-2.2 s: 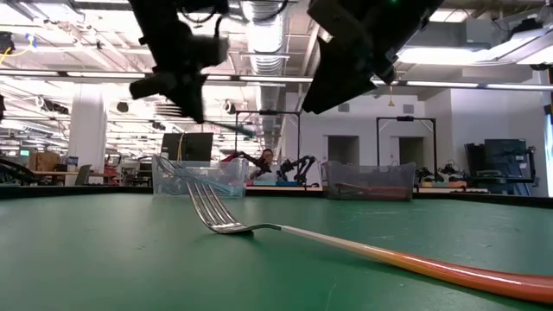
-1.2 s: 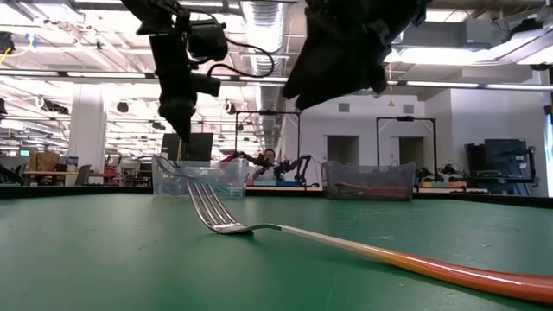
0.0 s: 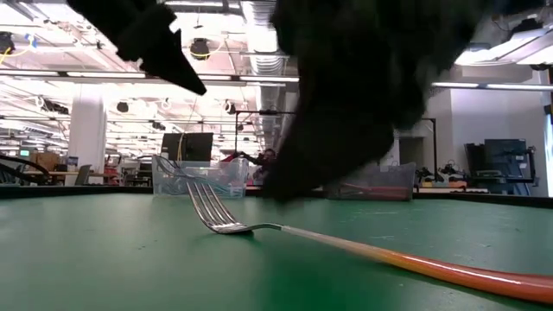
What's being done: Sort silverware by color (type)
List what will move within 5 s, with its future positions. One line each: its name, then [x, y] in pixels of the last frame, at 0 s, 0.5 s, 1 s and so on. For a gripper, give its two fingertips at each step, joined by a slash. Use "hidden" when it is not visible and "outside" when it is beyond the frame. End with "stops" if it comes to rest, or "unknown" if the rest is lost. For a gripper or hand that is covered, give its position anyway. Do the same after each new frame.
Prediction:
orange-handled fork: [377, 252] [408, 205] [440, 157] hidden hidden hidden hidden hidden hidden hidden hidden
robot's left gripper: [201, 90]/[205, 92] [204, 106]/[208, 108] [205, 108]/[209, 111] [200, 92]/[204, 94] [201, 91]/[205, 93] [201, 91]/[205, 93] [263, 39]/[264, 36] outside [213, 5]/[213, 5] [198, 42]/[198, 42] [192, 35]/[192, 35]
robot's right gripper: [273, 187]/[288, 198] [298, 248]/[304, 249] [363, 225]/[364, 225] [548, 104]/[548, 104] outside outside [455, 33]/[461, 43] outside/[303, 2] outside [388, 14]/[385, 19] [415, 27]/[412, 32]

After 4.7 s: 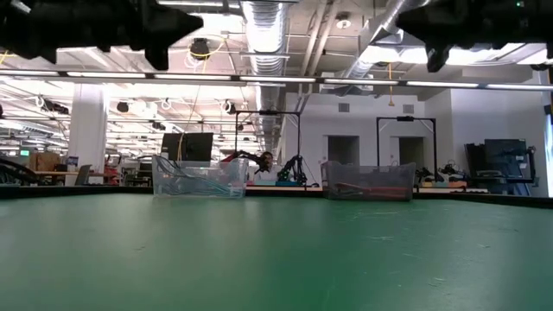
robot's left gripper: [204, 26]/[204, 26] [184, 57]/[184, 57] [164, 43]/[164, 43] [157, 58]/[157, 58] [153, 57]/[153, 57] [141, 54]/[141, 54] [143, 66]/[143, 66] [144, 78]/[144, 78] stops
robot's right gripper: [397, 17]/[394, 22] [420, 44]/[418, 49] [439, 36]/[435, 41] [438, 62]/[434, 67] [441, 75]/[437, 79] [452, 56]/[447, 61] [453, 65]/[448, 70] [452, 70]/[447, 75] stops

